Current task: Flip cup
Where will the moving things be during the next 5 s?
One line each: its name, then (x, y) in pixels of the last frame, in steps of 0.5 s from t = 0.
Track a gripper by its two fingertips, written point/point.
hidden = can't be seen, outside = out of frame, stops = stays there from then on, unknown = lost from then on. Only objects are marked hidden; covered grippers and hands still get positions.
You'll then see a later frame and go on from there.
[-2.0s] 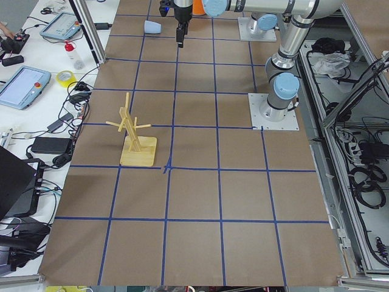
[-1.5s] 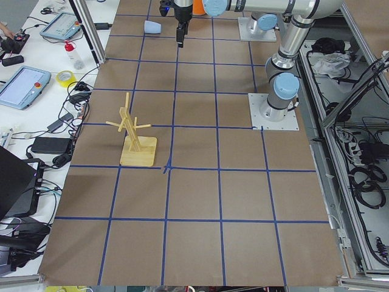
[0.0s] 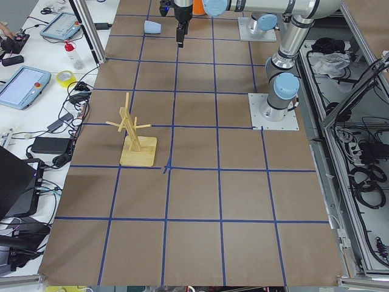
robot's right gripper: outside outside outside (176, 1)/outside (163, 11)/(166, 4) (158, 24)/(161, 16) (154, 32)/(157, 25) (155, 35)/(158, 27) (152, 35)/(155, 28) (149, 34)/(152, 27) (150, 35)/(148, 28)

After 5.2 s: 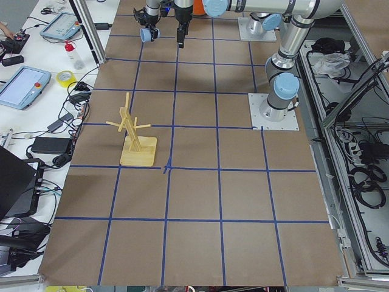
light blue cup: (148, 35) (154, 45) (160, 55) (165, 63) (167, 68) stops
robot's left gripper: (181, 48)/(185, 36) (181, 48)/(185, 36) (181, 49)/(185, 37) (181, 49)/(185, 37) (182, 49)/(185, 37) (182, 49)/(185, 37) (182, 49)/(185, 37) (181, 49)/(185, 37) (181, 49)/(185, 37) (181, 49)/(185, 38) (176, 55)/(180, 42)
robot's right gripper: (152, 40)/(148, 33) (160, 54)/(151, 47) (165, 59)/(154, 56) (170, 65)/(159, 64) (172, 69)/(161, 68) (173, 69)/(161, 69) (173, 68)/(160, 68) (172, 63)/(158, 60) (167, 39)/(155, 31) (167, 22)/(162, 11) outside

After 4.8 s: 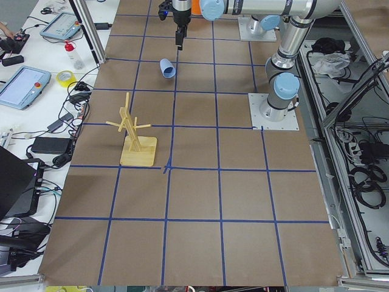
light blue cup: (168, 68) (168, 68) (168, 68) (168, 68) (164, 68) (156, 67) (149, 67) (147, 76) (148, 88) (149, 101) (149, 101)
robot's left gripper: (180, 50)/(184, 38) (170, 66)/(173, 53) (168, 78)/(168, 64) (168, 74)/(167, 61) (166, 68)/(166, 61) (162, 57)/(162, 56) (149, 56)/(149, 55) (145, 73)/(146, 73) (147, 90)/(148, 89) (149, 94)/(150, 92) (150, 86)/(153, 75)
robot's right gripper: (171, 9)/outside outside outside outside outside outside outside stops

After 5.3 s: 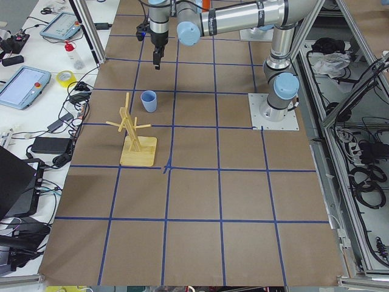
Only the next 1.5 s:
robot's left gripper: (158, 69)/(162, 57) (175, 49)/(179, 38) (185, 44)/(188, 33) (187, 41)/(190, 30)

